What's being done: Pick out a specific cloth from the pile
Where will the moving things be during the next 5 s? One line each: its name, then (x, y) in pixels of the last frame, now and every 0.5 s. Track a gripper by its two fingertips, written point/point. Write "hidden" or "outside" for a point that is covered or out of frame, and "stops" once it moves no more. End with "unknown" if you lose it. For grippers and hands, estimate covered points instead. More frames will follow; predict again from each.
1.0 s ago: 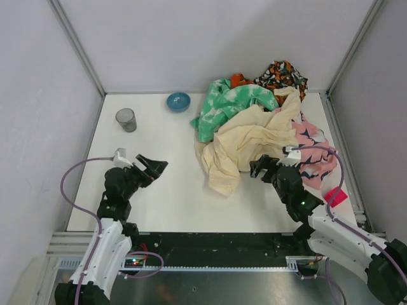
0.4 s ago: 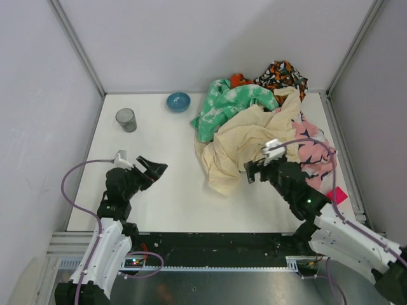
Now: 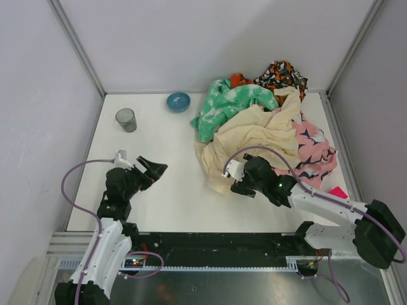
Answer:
cream cloth: (249, 140) (250, 134) (254, 127) (265, 124) (276, 121) (278, 120) (278, 119) (278, 121) stops
grey cloth: hidden hidden (245, 158) (245, 158) (245, 158) (246, 158) (246, 159) (208, 159) (145, 171) (148, 181) (151, 183)
green and white cloth: (230, 111) (230, 111) (230, 111) (230, 111) (230, 111) (230, 111) (230, 111) (228, 118) (224, 125) stops
pink patterned cloth: (295, 150) (295, 150) (295, 150) (292, 151) (289, 152) (288, 153) (287, 153) (285, 159) (284, 163) stops
left gripper: (139, 157)/(167, 166) (140, 157)/(167, 166) (140, 157)/(167, 166) (168, 148)/(188, 163) (199, 138)/(213, 158) (217, 139)/(225, 157) (223, 147)/(227, 158) (191, 126)/(191, 132) (153, 116)/(151, 121) (149, 147)/(153, 157) (136, 148)/(156, 160)
right gripper: (232, 189)/(236, 182) (226, 160)/(237, 144) (234, 124)/(243, 113) (259, 119)/(263, 108) (282, 118)/(284, 103) (287, 126)/(290, 108) (282, 140)/(289, 118) (281, 156)/(286, 136) (279, 163)/(282, 145) (276, 163)/(283, 142) (278, 164)/(286, 141)

